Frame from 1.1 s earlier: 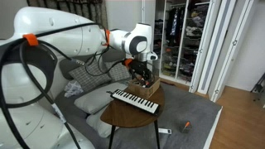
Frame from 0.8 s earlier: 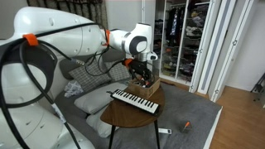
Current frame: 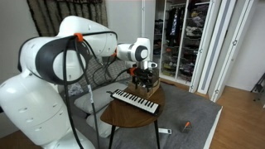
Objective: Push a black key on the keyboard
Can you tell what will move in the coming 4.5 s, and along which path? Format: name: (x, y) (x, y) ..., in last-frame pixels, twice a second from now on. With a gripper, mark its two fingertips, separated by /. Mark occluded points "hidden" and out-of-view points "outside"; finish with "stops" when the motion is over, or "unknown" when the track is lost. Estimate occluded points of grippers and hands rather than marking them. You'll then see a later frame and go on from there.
gripper: (148, 92)/(137, 89) (149, 98)/(143, 96) (148, 99)/(147, 99) (147, 100)/(147, 100) (146, 102)/(146, 102) (146, 103)/(146, 103) (146, 103)/(146, 103) (147, 103)/(147, 103) (149, 98)/(146, 97) (152, 95)/(144, 92)

